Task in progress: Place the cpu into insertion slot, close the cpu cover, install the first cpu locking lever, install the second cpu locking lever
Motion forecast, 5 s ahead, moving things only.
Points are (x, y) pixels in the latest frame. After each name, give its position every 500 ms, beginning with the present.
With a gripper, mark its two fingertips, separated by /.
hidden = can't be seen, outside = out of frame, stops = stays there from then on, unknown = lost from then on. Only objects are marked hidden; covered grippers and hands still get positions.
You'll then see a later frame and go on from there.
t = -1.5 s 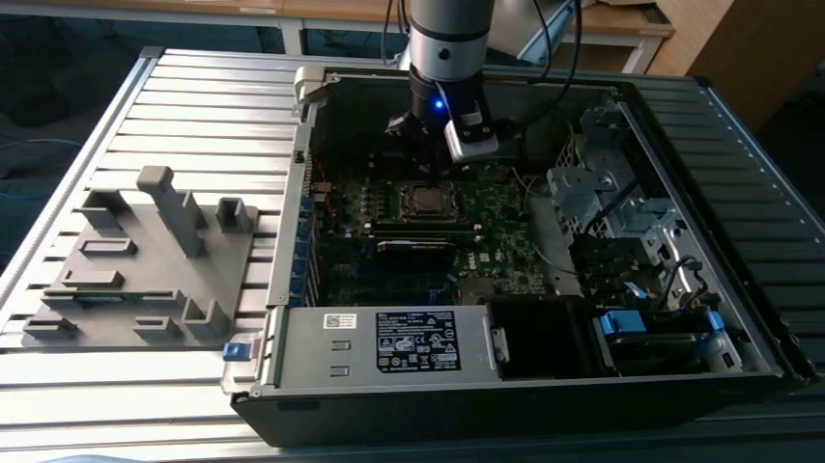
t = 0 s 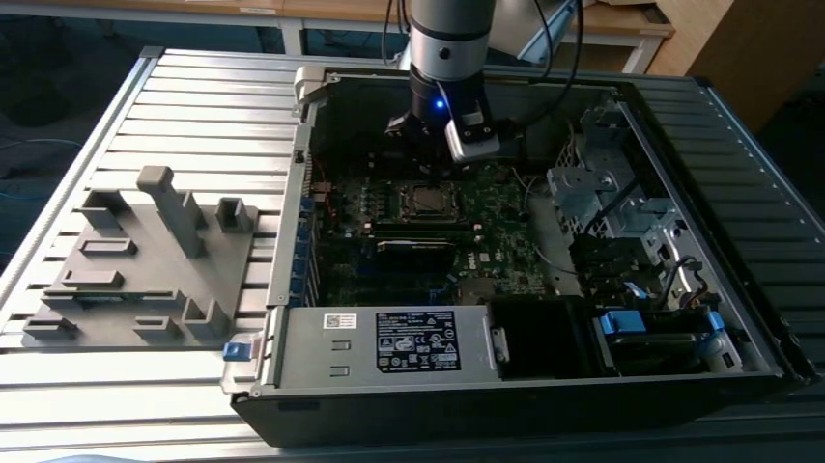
gripper: (437, 187)/(436, 187) (437, 189)/(437, 189) (438, 194)/(437, 194) (438, 197)/(438, 197) (438, 200)/(438, 200) (439, 203)/(439, 203) (438, 204)/(438, 204) (434, 205)/(434, 205) stops

